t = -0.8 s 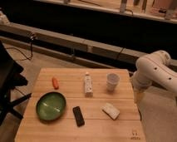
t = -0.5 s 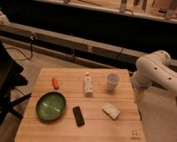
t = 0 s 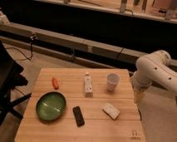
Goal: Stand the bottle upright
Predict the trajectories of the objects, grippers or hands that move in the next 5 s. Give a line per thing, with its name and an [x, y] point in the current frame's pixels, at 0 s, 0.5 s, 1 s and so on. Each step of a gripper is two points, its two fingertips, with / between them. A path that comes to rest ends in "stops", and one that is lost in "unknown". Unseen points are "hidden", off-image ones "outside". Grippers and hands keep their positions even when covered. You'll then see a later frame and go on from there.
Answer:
robot's right gripper: [136, 102]/[131, 82] [136, 102]/[131, 82] [136, 102]/[131, 82] [130, 100]/[124, 81] [125, 99]/[118, 80] [123, 98]/[114, 80] [120, 97]/[110, 79] [116, 95]/[105, 78] [112, 93]/[99, 78] [109, 91]/[96, 77] [106, 90]/[92, 77]

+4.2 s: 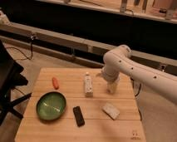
robot's right gripper: [111, 92]/[98, 78] [108, 91]/[94, 78] [106, 90]/[91, 77] [103, 88]/[88, 77] [101, 87]/[86, 77] [100, 86]/[84, 77] [99, 85]/[83, 77] [98, 84]/[82, 77] stops

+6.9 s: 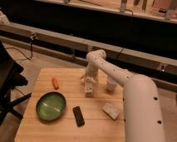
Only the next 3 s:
robot's right gripper: [96, 84]/[81, 80] [96, 83]/[81, 80] [97, 79]/[82, 76] [95, 75]/[80, 73] [94, 75]/[79, 74] stops

